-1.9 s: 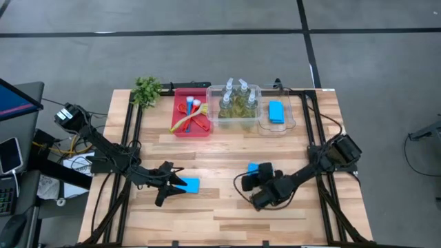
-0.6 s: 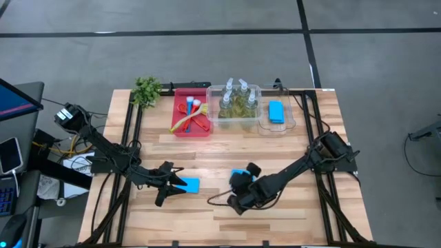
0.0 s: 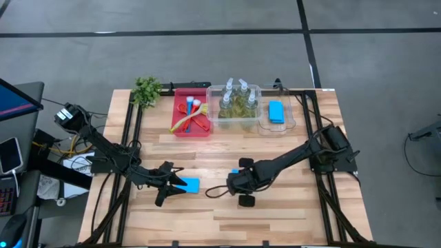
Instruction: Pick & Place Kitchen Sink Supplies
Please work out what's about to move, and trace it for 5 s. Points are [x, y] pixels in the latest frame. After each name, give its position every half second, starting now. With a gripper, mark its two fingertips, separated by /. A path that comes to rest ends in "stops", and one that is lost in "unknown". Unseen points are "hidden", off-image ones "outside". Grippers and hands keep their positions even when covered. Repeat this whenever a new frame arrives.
blue sponge: [242, 177] [242, 177] [241, 177] [239, 176] [236, 176] [234, 177] [234, 178] [234, 178] [233, 178] [235, 179] [243, 174]
right gripper: [243, 185]/[244, 171] [245, 184]/[244, 170] [244, 184]/[244, 169] [241, 183]/[243, 169] [241, 181]/[243, 168] [243, 179]/[245, 168] [240, 177]/[244, 167] [235, 182]/[239, 170] [233, 183]/[238, 172] [234, 184]/[239, 174] [243, 178]/[247, 169]

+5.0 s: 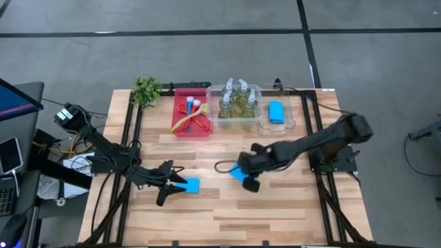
blue sponge: [243, 174] [256, 152] [275, 121] [283, 110] [281, 107] stops
left gripper: [188, 183]/[187, 190] [189, 174]/[189, 182] [189, 160]/[191, 167] [190, 149]/[193, 155] [188, 140]/[192, 146] [184, 135]/[189, 140] stops
right gripper: [243, 178]/[247, 169] [258, 152]/[260, 145] [277, 122]/[278, 116] [282, 115]/[287, 109] [278, 110]/[287, 107] [276, 107]/[286, 105] stops

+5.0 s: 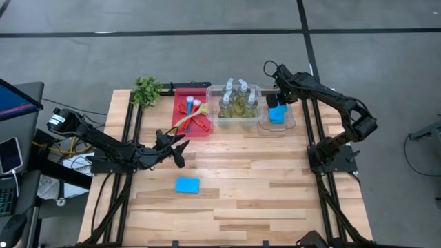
left gripper: [185, 134]/[190, 140] [185, 134]/[190, 140] [185, 134]/[190, 140] [185, 134]/[190, 140] [185, 135]/[190, 141] [185, 136]/[190, 142] [192, 152]/[194, 159] [190, 171]/[191, 178] [185, 182]/[183, 191] [184, 178]/[181, 190] [183, 177]/[180, 189]
right gripper: [275, 106]/[285, 105] [275, 106]/[285, 105] [274, 106]/[287, 104] [274, 106]/[289, 103] [275, 104]/[290, 101] [279, 103]/[292, 99] [271, 114]/[277, 105] [252, 139]/[256, 131] [242, 166]/[245, 157] [239, 171]/[241, 163] [237, 171]/[240, 163]

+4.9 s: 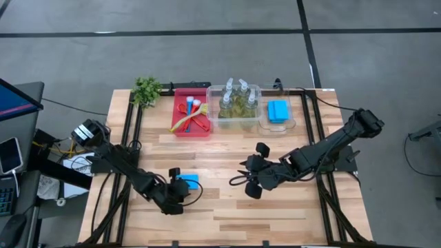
blue sponge: [187, 182] [186, 180] [186, 181] [190, 186] [197, 191] [204, 190] [205, 191] [204, 193] [206, 191] [212, 185] [215, 182]
left gripper: [183, 178]/[181, 189] [181, 175]/[179, 187] [182, 176]/[180, 187] [187, 181]/[185, 192] [196, 188]/[194, 197] [203, 188]/[203, 196] [204, 188]/[204, 197] [203, 190]/[203, 198] [206, 191]/[204, 197] [213, 187]/[211, 191] [216, 185]/[214, 188]
right gripper: [237, 171]/[240, 163] [237, 171]/[240, 163] [237, 171]/[240, 164] [234, 176]/[237, 168] [223, 183]/[225, 176] [217, 184]/[218, 176] [215, 182]/[217, 176] [217, 185]/[221, 177] [216, 185]/[221, 176] [216, 185]/[220, 176] [215, 181]/[219, 172]

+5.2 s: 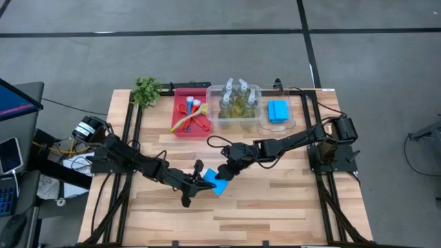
blue sponge: [216, 182] [216, 182] [215, 182] [213, 176] [216, 163] [236, 136] [258, 112] [285, 104] [287, 101] [283, 99] [282, 99]
left gripper: [216, 185]/[214, 188] [216, 185]/[214, 188] [216, 185]/[214, 188] [208, 175]/[207, 180] [200, 161]/[199, 168] [193, 143]/[193, 150] [187, 127]/[188, 134] [183, 120]/[185, 126] [181, 113]/[183, 118] stops
right gripper: [214, 178]/[219, 170] [215, 178]/[219, 171] [214, 177]/[217, 174] [213, 170]/[216, 168] [217, 159]/[220, 157] [239, 134]/[241, 132] [262, 113]/[263, 110] [286, 107]/[289, 104] [286, 103]/[290, 101] [281, 102]/[286, 99] [280, 101]/[284, 99]

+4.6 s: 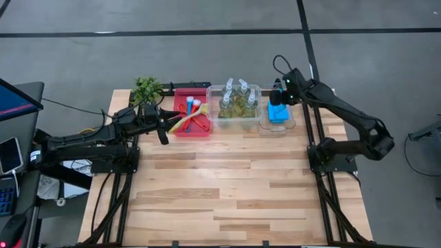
right gripper: [281, 101]/[285, 99] [279, 101]/[284, 99] [278, 101]/[283, 99] [278, 101]/[283, 99] [277, 102]/[285, 99] [276, 103]/[288, 99] [278, 104]/[290, 101] [276, 108]/[288, 106] stops

